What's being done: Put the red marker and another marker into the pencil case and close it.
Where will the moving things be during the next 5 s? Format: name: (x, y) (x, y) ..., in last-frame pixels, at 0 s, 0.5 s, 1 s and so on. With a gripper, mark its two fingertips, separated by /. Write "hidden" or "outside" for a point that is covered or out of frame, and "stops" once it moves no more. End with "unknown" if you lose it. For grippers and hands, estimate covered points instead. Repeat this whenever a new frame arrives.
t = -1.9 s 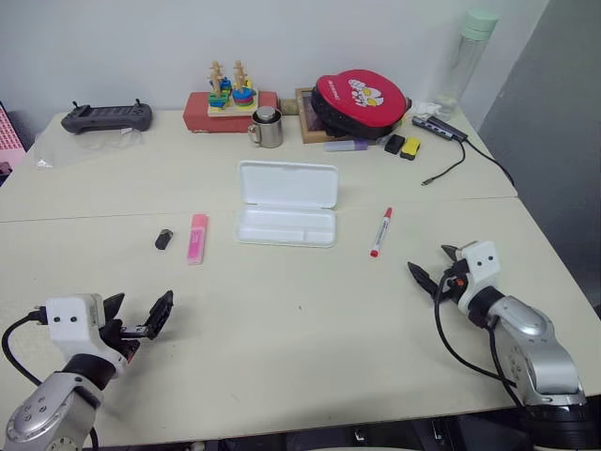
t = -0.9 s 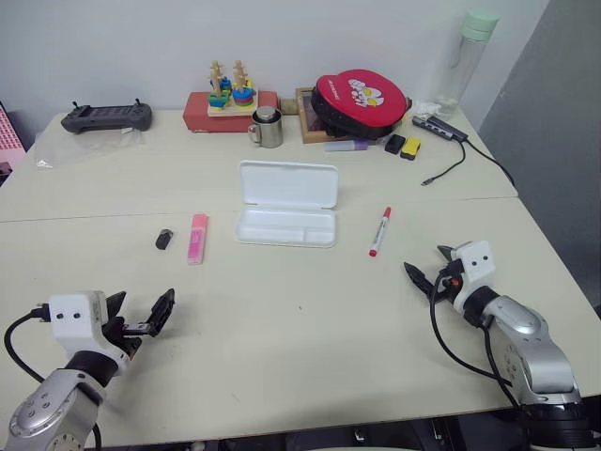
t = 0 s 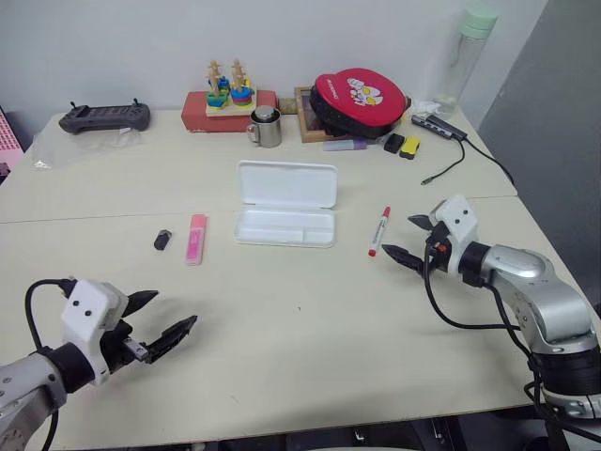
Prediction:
white pencil case: (286, 204) (286, 204) (281, 204) (280, 204) (289, 206) (292, 215) (280, 250) (281, 264) (285, 274) stops
left gripper: (159, 292)/(197, 316) (159, 286)/(194, 316) (157, 282)/(191, 313) (156, 281)/(191, 310) (157, 280)/(193, 309) (162, 281)/(197, 309) (166, 282)/(200, 311) (169, 283)/(198, 314) (171, 279)/(198, 311) (174, 278)/(202, 310) (182, 267)/(210, 303)
right gripper: (408, 218)/(381, 245) (338, 224)/(323, 260) (307, 232)/(299, 271) (308, 238)/(300, 273) (310, 247)/(306, 263) (314, 256)/(311, 265) (321, 288)/(321, 296) (321, 304)/(321, 312) (319, 308)/(321, 329) (325, 281)/(330, 324) (347, 249)/(344, 293)

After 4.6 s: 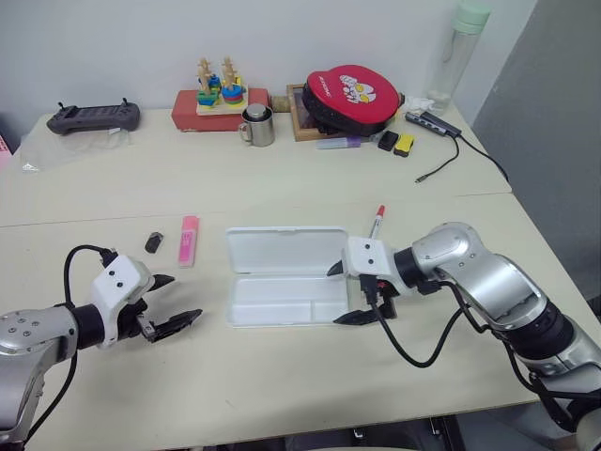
red and white marker: (374, 230) (374, 230) (374, 230) (374, 230) (374, 230) (374, 230) (382, 230) (390, 226) (391, 215) (345, 252) (298, 273)
left gripper: (175, 278)/(203, 310) (184, 264)/(212, 301) (193, 251)/(221, 291) (199, 241)/(226, 284) (201, 240)/(228, 283) (204, 241)/(231, 283) (204, 239)/(233, 282) (206, 237)/(234, 280) (206, 244)/(233, 287) (206, 247)/(230, 291) (206, 241)/(229, 283)
right gripper: (327, 274)/(332, 321) (352, 243)/(347, 286) (377, 211)/(362, 250) (386, 195)/(366, 227) (377, 195)/(363, 223) (376, 209)/(363, 229) (377, 222)/(372, 227) (385, 217)/(381, 224) (383, 207)/(380, 216) (338, 243)/(337, 257) (292, 266)/(290, 277)

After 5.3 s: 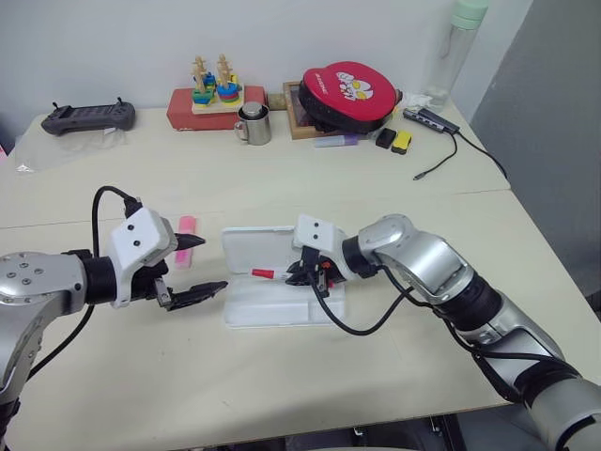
red and white marker: (292, 278) (292, 292) stops
pink highlighter: (188, 241) (188, 241) (188, 241) (188, 241) (188, 241) (187, 241) (186, 241) (185, 241) (169, 228) (149, 195) (197, 237)
left gripper: (206, 241)/(228, 283) (206, 242)/(228, 284) (188, 242)/(215, 279) (170, 238)/(202, 264) (159, 233)/(202, 243) (164, 233)/(212, 238) (170, 236)/(203, 240) (175, 238)/(197, 241) (160, 225)/(180, 230) (141, 191)/(167, 199) (195, 230)/(211, 243)
right gripper: (287, 272)/(285, 282) (288, 264)/(285, 285) (301, 246)/(298, 282) (296, 217)/(291, 263) (282, 192)/(276, 242) (282, 190)/(275, 239) (282, 189)/(274, 238) (283, 189)/(275, 238) (288, 194)/(282, 244) (302, 205)/(298, 254) (311, 213)/(310, 263)

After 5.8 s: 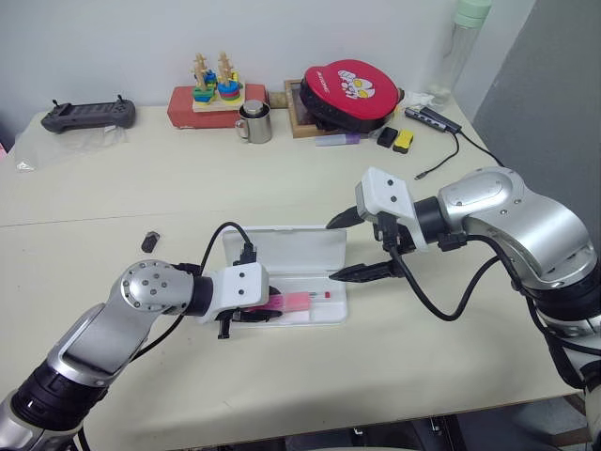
small black sharpener: (151, 241) (151, 241) (151, 241) (151, 241) (151, 241) (151, 241) (151, 241) (151, 241) (149, 242) (158, 246) (213, 261)
left gripper: (280, 292)/(283, 314) (281, 287)/(285, 312) (281, 278)/(286, 308) (282, 269)/(287, 304) (209, 236)/(230, 257) (130, 209)/(167, 214) (106, 230)/(149, 230) (130, 237)/(170, 239) (141, 240)/(160, 240) (152, 242)/(167, 246) (211, 255)/(221, 263)
right gripper: (326, 227)/(329, 277) (326, 227)/(328, 277) (325, 227)/(327, 277) (325, 226)/(327, 276) (323, 222)/(325, 273) (320, 215)/(323, 268) (319, 215)/(322, 268) (320, 216)/(322, 268) (321, 217)/(323, 269) (322, 218)/(324, 269) (328, 222)/(332, 273)

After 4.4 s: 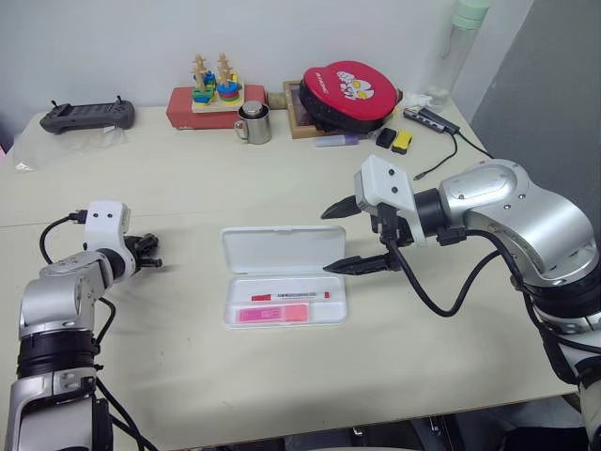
red and white marker: (291, 296) (291, 296) (291, 296) (292, 294) (292, 284) (293, 277) stops
small black sharpener: (146, 243) (202, 258) (257, 272) (306, 287) (321, 294) (319, 300) (329, 304) stops
left gripper: (140, 240)/(156, 242) (199, 253)/(210, 259) (258, 266)/(265, 276) (309, 279)/(313, 292) (324, 287)/(328, 300) (322, 287)/(325, 306) (328, 269)/(333, 312) (294, 231)/(304, 282) (218, 216)/(243, 255) (170, 230)/(203, 259) (172, 237)/(204, 267)
right gripper: (320, 217)/(323, 269) (327, 221)/(330, 272) (334, 225)/(337, 275) (338, 228)/(342, 277) (338, 230)/(342, 279) (337, 230)/(341, 279) (336, 230)/(339, 280) (340, 218)/(341, 266) (331, 191)/(325, 234) (322, 184)/(316, 207) (315, 207)/(314, 210)

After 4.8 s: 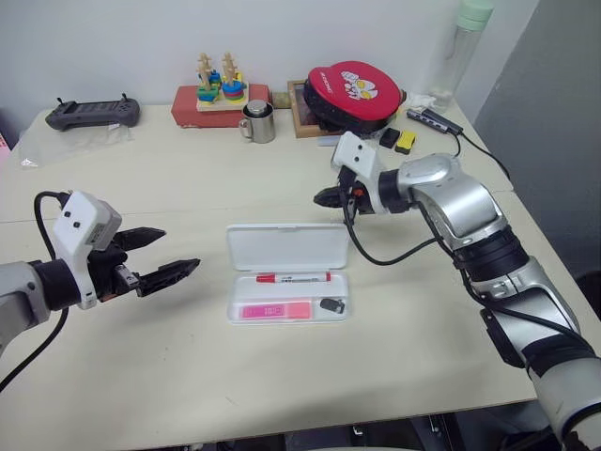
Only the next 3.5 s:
white pencil case: (287, 273) (287, 279) (287, 285) (287, 295) stops
left gripper: (166, 232)/(200, 260) (180, 244)/(209, 276) (193, 253)/(218, 288) (199, 245)/(224, 279) (200, 245)/(224, 280) (199, 250)/(225, 283) (187, 253)/(217, 280) (169, 250)/(208, 267)
right gripper: (315, 197)/(314, 200) (316, 221)/(316, 225) (314, 240)/(313, 243) (289, 260)/(289, 264) (293, 281)/(293, 285) (296, 274)/(296, 277) (318, 231)/(312, 240) (360, 211)/(338, 234)

